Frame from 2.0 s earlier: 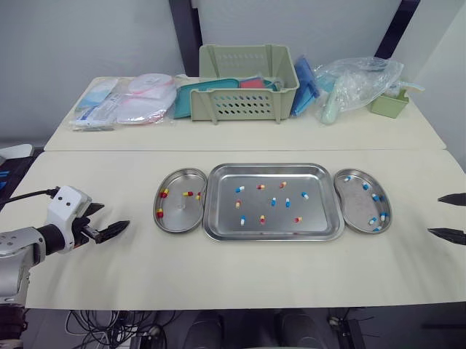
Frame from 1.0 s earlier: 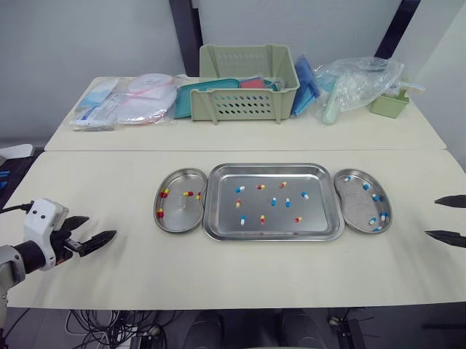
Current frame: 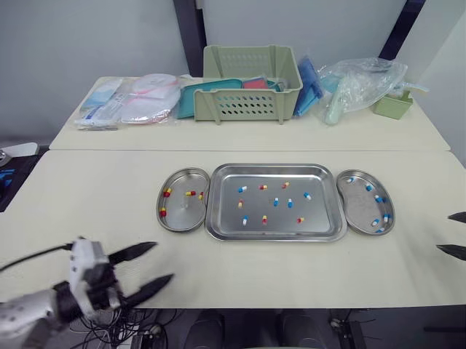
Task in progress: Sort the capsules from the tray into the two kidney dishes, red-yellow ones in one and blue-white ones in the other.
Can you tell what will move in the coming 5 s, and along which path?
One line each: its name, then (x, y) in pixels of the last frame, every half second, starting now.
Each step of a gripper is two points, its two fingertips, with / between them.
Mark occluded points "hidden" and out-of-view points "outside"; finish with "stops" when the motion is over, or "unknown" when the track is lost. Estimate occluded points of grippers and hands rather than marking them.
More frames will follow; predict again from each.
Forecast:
blue-white capsule: (245, 220) (246, 220) (247, 220) (247, 220) (246, 219) (246, 218) (246, 217) (279, 215) (320, 212) (360, 211) (375, 209)
left gripper: (158, 243)/(175, 274) (172, 239)/(190, 270) (185, 235)/(205, 267) (196, 232)/(217, 264) (198, 232)/(218, 264) (199, 232)/(219, 263) (199, 231)/(220, 263) (207, 233)/(226, 268) (217, 234)/(233, 274) (224, 234)/(239, 277) (225, 230)/(240, 271)
right gripper: (448, 217)/(436, 246) (384, 213)/(375, 237) (320, 209)/(313, 229) (266, 206)/(261, 223) (251, 209)/(246, 224) (245, 210)/(241, 223) (245, 211)/(242, 222) (278, 209)/(274, 219) (320, 208)/(314, 215) (362, 207)/(355, 211) (392, 204)/(375, 210)

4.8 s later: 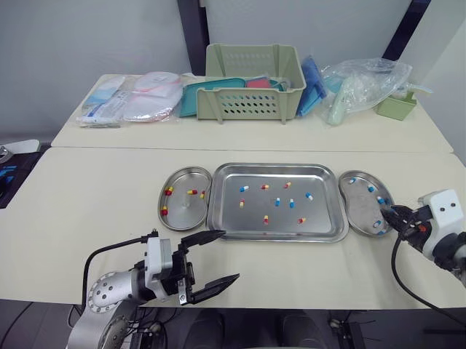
blue-white capsule: (384, 210) (361, 207) stops
left gripper: (226, 231)/(240, 274) (223, 228)/(240, 267) (142, 240)/(167, 262) (78, 250)/(111, 260) (97, 246)/(128, 258) (150, 221)/(178, 238) (182, 214)/(206, 225) (214, 207)/(234, 213) (239, 200)/(255, 202) (236, 194)/(246, 196) (220, 189)/(231, 192)
right gripper: (389, 207)/(380, 209) (396, 199)/(367, 212) (416, 220)/(394, 242) (422, 236)/(406, 266) (376, 233)/(361, 267) (349, 229)/(335, 263) (347, 230)/(334, 265) (346, 231)/(333, 266) (345, 231)/(332, 266) (345, 229)/(331, 264) (336, 226)/(324, 263)

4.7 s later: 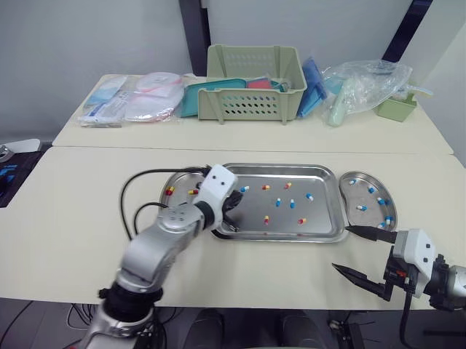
left gripper: (235, 191)/(242, 193) (210, 187)/(223, 192) (185, 183)/(204, 190) (163, 182)/(188, 190) (154, 188)/(184, 198) (107, 217)/(135, 231) (102, 236)/(128, 256) (169, 238)/(187, 269) (208, 234)/(228, 265) (207, 228)/(229, 257) (209, 225)/(232, 254)
right gripper: (344, 228)/(331, 263) (330, 226)/(319, 263) (315, 223)/(307, 262) (305, 221)/(299, 261) (318, 218)/(310, 257) (401, 211)/(384, 241) (450, 232)/(427, 255) (449, 247)/(426, 272) (413, 247)/(400, 283) (296, 203)/(291, 228) (253, 184)/(251, 198)

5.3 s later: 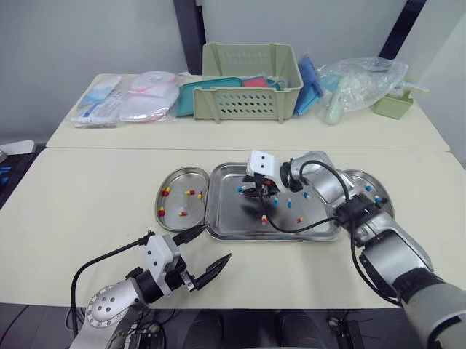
blue-white capsule: (242, 189) (240, 189) (240, 190) (304, 196) (369, 202) (379, 208) (375, 214) (371, 220) stops
left gripper: (208, 225)/(232, 253) (207, 226)/(230, 254) (206, 225)/(231, 252) (214, 226)/(234, 259) (222, 227)/(237, 266) (183, 228)/(203, 261) (133, 229)/(159, 252) (83, 230)/(115, 244) (81, 244)/(113, 259) (92, 247)/(122, 264) (114, 242)/(143, 263)
right gripper: (242, 180)/(240, 193) (240, 184)/(236, 195) (240, 186)/(237, 193) (305, 192)/(301, 198) (370, 198)/(366, 203) (398, 209)/(390, 221) (417, 222)/(404, 242) (436, 235)/(419, 263) (437, 237)/(420, 265) (391, 238)/(377, 271) (351, 233)/(340, 268)

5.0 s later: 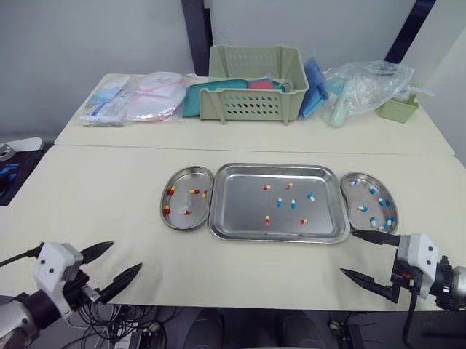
red-yellow capsule: (268, 220) (267, 220) (267, 220) (267, 219) (267, 219) (267, 217) (249, 197) (201, 194) (189, 200) stops
left gripper: (114, 242)/(143, 263) (208, 201)/(232, 226) (254, 205)/(267, 225) (260, 208)/(268, 225) (266, 210)/(270, 225) (272, 212)/(272, 222) (252, 192)/(254, 201) (201, 191)/(204, 196) (180, 178)/(196, 192) (132, 186)/(153, 198) (83, 230)/(112, 243)
right gripper: (351, 233)/(340, 268) (349, 233)/(335, 265) (344, 234)/(326, 265) (341, 234)/(324, 265) (339, 235)/(321, 265) (336, 234)/(318, 265) (332, 235)/(316, 268) (307, 229)/(297, 266) (300, 228)/(290, 265) (333, 219)/(319, 251) (428, 235)/(403, 255)

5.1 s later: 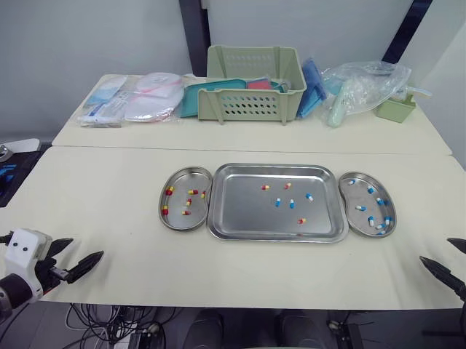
left gripper: (74, 239)/(104, 252) (144, 231)/(166, 257) (195, 234)/(216, 263) (160, 237)/(184, 261) (138, 240)/(163, 260) (135, 242)/(160, 262) (133, 241)/(159, 262) (218, 189)/(236, 218) (256, 174)/(264, 192) (261, 180)/(268, 196) (267, 182)/(272, 193)
right gripper: (446, 238)/(419, 256) (449, 241)/(422, 259) (451, 258)/(425, 277) (430, 250)/(408, 276) (414, 245)/(395, 275) (406, 242)/(388, 272) (347, 236)/(332, 268) (339, 233)/(323, 264) (333, 232)/(315, 262) (332, 232)/(313, 262) (333, 236)/(315, 265)

